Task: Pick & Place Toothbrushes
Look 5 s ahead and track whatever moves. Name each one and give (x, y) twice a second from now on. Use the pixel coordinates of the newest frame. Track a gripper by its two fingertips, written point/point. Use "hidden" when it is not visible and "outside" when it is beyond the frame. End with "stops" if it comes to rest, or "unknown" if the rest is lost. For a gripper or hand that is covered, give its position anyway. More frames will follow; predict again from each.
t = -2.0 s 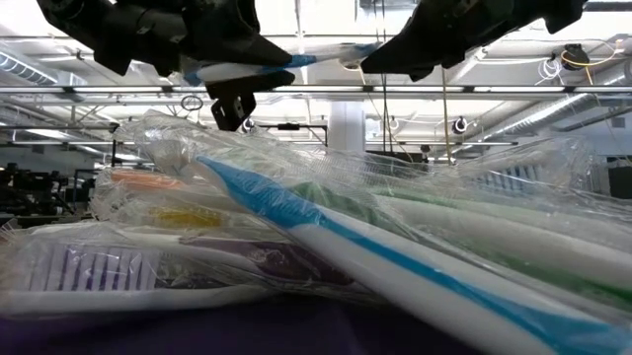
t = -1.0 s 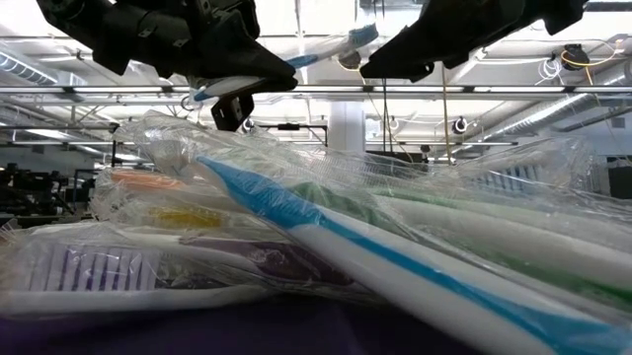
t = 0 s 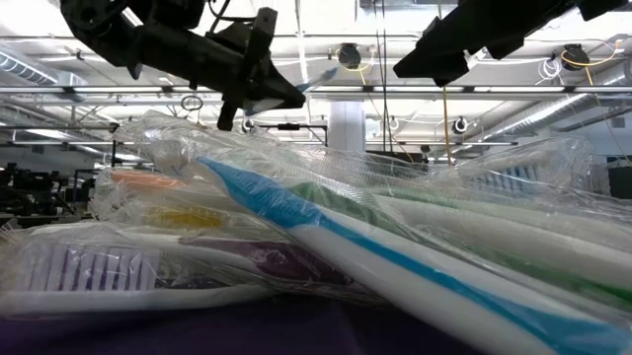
wrapped blue and white toothbrush: (288, 94) (280, 106) (271, 115) (288, 144) hidden hidden hidden hidden hidden hidden hidden
robot's left gripper: (303, 101)/(304, 99) (291, 115)/(292, 114) (284, 125)/(285, 124) (305, 155)/(306, 155) (310, 167)/(312, 166) (308, 167)/(311, 166) (308, 167)/(310, 166) (305, 167)/(312, 165) (331, 156)/(337, 152) (334, 136)/(339, 131) (318, 144)/(323, 139)
robot's right gripper: (417, 47)/(399, 70) (411, 33)/(393, 58) (410, 30)/(392, 55) (414, 23)/(395, 50) (414, 24)/(394, 50) (414, 24)/(394, 50) (414, 24)/(394, 50) (414, 24)/(394, 50) (419, 33)/(399, 58) (432, 73)/(404, 103) (447, 49)/(401, 104)

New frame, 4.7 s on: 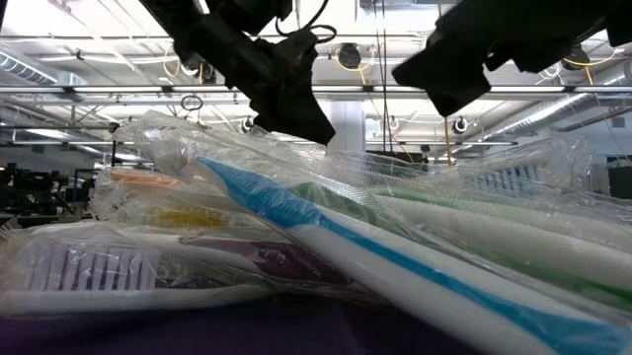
wrapped green and white toothbrush: (464, 219) (461, 226) (457, 234) (446, 247) (434, 200) (389, 91) hidden hidden hidden hidden hidden
robot's left gripper: (328, 141)/(333, 135) (316, 143)/(321, 137) (305, 142)/(309, 137) (306, 140)/(310, 135) (306, 140)/(311, 134) (311, 135)/(316, 130) (318, 128)/(323, 123) stops
robot's right gripper: (433, 30)/(399, 74) (427, 57)/(377, 116) (370, 143)/(334, 185) (353, 193)/(348, 197) (349, 126)/(349, 126) (361, 53)/(361, 53) (407, 47)/(407, 47) (421, 148)/(414, 160) (405, 183)/(393, 209) (398, 178)/(387, 207) (382, 200)/(374, 227)

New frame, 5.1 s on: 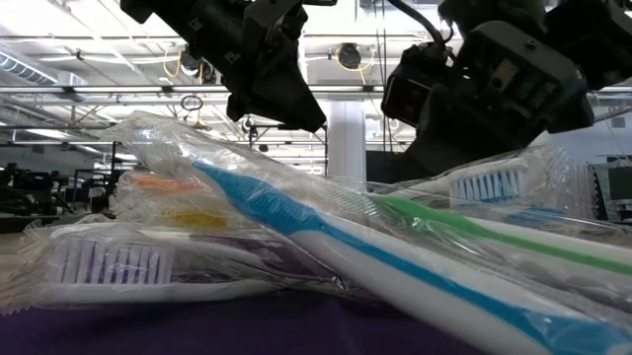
wrapped green and white toothbrush: hidden hidden hidden (400, 174) (415, 130) (433, 110) (438, 87) (434, 71) (417, 71) (417, 45) (406, 39)
wrapped purple and white toothbrush: hidden hidden hidden hidden (380, 174) (383, 154) (366, 126) (352, 108) (332, 113) hidden hidden
robot's left gripper: (318, 127)/(324, 122) (319, 127)/(324, 122) (319, 127)/(324, 121) (325, 120)/(330, 114) (330, 114)/(335, 107) (335, 106)/(340, 98) (347, 83)/(353, 73) (369, 36)/(375, 23) (370, 33)/(376, 19) (366, 42)/(373, 28) (368, 34)/(374, 20)
robot's right gripper: (376, 195)/(369, 222) (382, 219)/(379, 230) (370, 212)/(370, 213) (393, 155)/(393, 155) (437, 125)/(437, 125) (446, 100)/(446, 100) (449, 86)/(449, 86) (439, 69)/(439, 69) (424, 67)/(424, 67) (414, 45)/(414, 45) (412, 29)/(412, 29)

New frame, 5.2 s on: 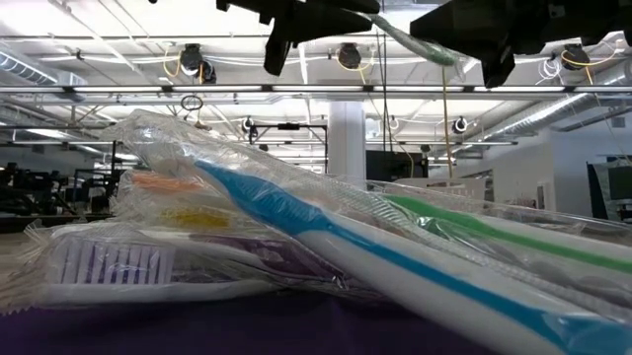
wrapped green and white toothbrush: (403, 37) (394, 33) (387, 50) (334, 56) (279, 93) (258, 125) (248, 149) hidden hidden hidden hidden
robot's left gripper: (372, 20)/(378, 6) (374, 12)/outside (378, 7)/(378, 6) (342, 17)/(342, 17) (278, 67)/(278, 67) (263, 103)/(263, 103) (252, 130)/(252, 130) (253, 152)/(254, 152) (243, 159)/(245, 158) (237, 160)/(248, 157) (241, 156)/(256, 153)
robot's right gripper: (412, 32)/(412, 32) (402, 30)/(402, 30) (403, 52)/(403, 53) (408, 63)/(407, 81) (411, 61)/(409, 84) (414, 62)/(410, 85) (415, 68)/(411, 88) (416, 70)/(411, 90) (416, 70)/(411, 90) (416, 70)/(411, 90) (427, 101)/(421, 117)

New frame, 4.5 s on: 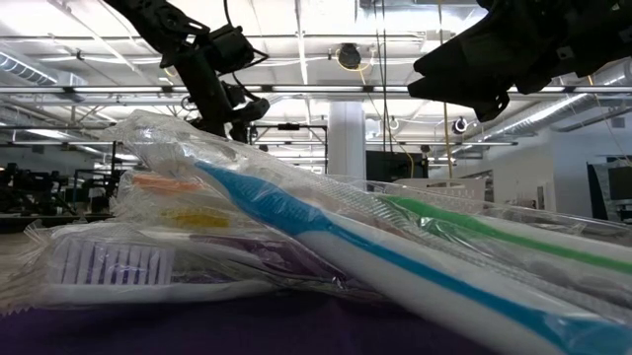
wrapped purple and white toothbrush: hidden hidden hidden hidden hidden (367, 156) (327, 91) (318, 62) (315, 68) (313, 74) (311, 50)
robot's left gripper: (236, 160)/(248, 157) (242, 155)/(257, 151) (267, 134)/(279, 127) (273, 121)/(285, 113) (275, 114)/(285, 104) (290, 89)/(296, 73) (292, 76)/(295, 55) (290, 75)/(292, 55) (291, 71)/(291, 70) (288, 76)/(289, 75) (300, 56)/(300, 55)
robot's right gripper: (416, 70)/(411, 90) (430, 105)/(424, 121) (492, 187)/(478, 195) (530, 246)/(513, 247) (516, 243)/(514, 243) (445, 162)/(445, 163) (398, 93)/(398, 93) (387, 66)/(387, 66) (387, 66)/(386, 67) (392, 38)/(389, 43) (424, 40)/(417, 51)

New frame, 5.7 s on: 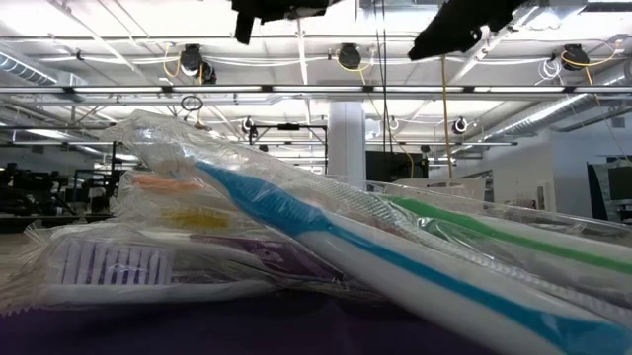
wrapped purple and white toothbrush: (308, 7) hidden (315, 3) (347, 7) (368, 16) (376, 18) (402, 32) (424, 61) (430, 102) (424, 138) (420, 154)
robot's left gripper: (326, 5)/(326, 4) outside outside outside (379, 6)/(380, 4) (378, 22)/(382, 11) (371, 29)/(376, 20) (378, 36)/(383, 25) (380, 27)/(385, 16) (380, 27)/(385, 17) (381, 34)/(386, 24)
robot's right gripper: (417, 41)/(413, 54) outside/(388, 1) outside outside outside outside outside (430, 47)/(430, 49) (430, 94)/(432, 95) (422, 130)/(423, 131) (415, 152)/(416, 153)

